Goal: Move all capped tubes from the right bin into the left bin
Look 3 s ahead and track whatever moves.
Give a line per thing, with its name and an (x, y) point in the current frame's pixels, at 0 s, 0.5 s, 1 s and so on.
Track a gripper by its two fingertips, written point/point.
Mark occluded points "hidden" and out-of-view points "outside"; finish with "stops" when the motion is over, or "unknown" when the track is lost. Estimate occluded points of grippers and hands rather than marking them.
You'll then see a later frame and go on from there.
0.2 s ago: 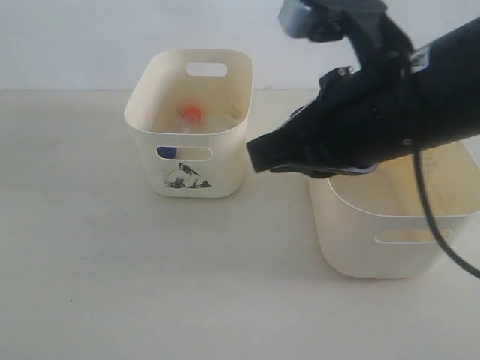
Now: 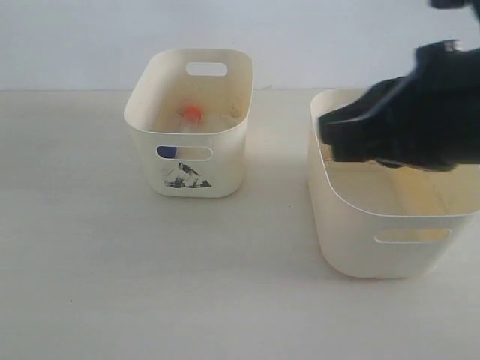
robot's right gripper: (326, 127)/(326, 127) outside outside outside outside stops

